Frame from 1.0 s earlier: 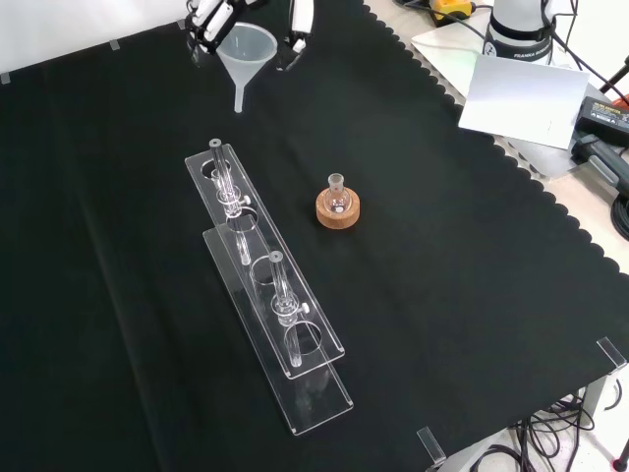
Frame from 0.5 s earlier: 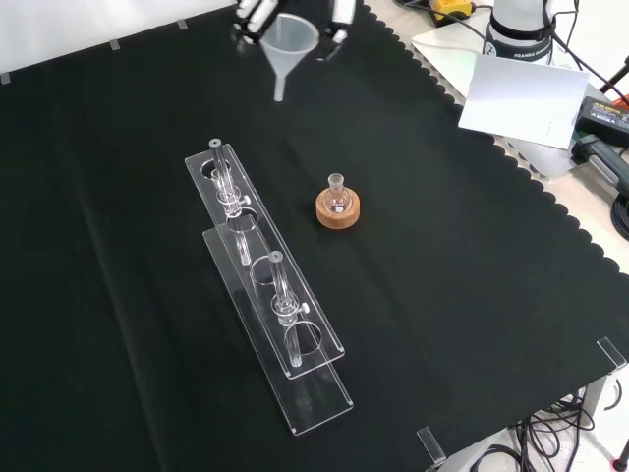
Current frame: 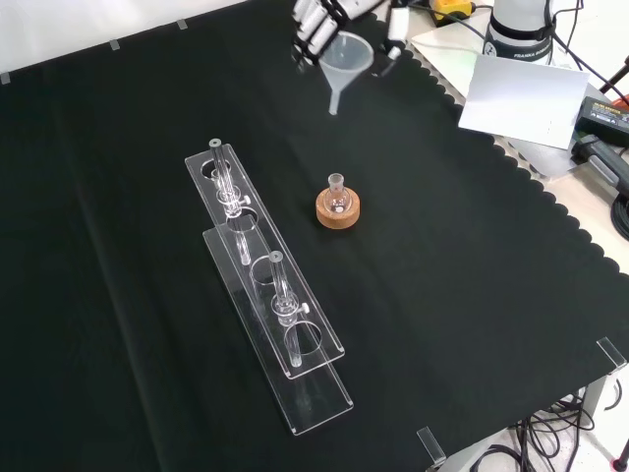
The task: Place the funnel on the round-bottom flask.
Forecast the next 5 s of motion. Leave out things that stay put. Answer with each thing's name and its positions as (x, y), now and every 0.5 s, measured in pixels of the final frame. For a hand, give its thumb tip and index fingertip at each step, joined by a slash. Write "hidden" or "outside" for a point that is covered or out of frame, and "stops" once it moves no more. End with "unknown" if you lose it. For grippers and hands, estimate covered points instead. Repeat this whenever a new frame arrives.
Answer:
translucent plastic funnel: (343, 66) (357, 96) (353, 116) (350, 126) (348, 130) (344, 136) (342, 145) (342, 150) (341, 155) (341, 160) (340, 161)
white five-fingered robot hand: (377, 75)/(313, 65) (388, 103)/(325, 95) (383, 122)/(324, 117) (380, 132)/(321, 127) (376, 136)/(319, 132) (372, 142)/(315, 139) (370, 150)/(313, 148) (370, 155)/(313, 153) (369, 159)/(313, 159) (369, 163)/(313, 164) (367, 164)/(311, 165)

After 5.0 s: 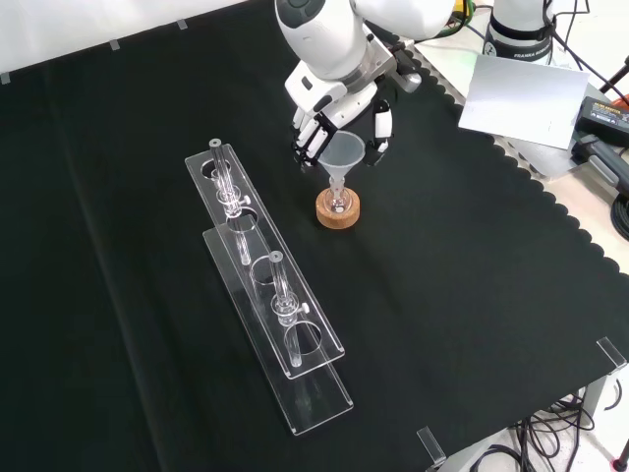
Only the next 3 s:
white five-fingered robot hand: (367, 164)/(311, 165) (368, 166)/(312, 169) (369, 166)/(312, 169) (372, 167)/(312, 169) (376, 164)/(311, 162) (381, 160)/(309, 153) (384, 157)/(309, 147)

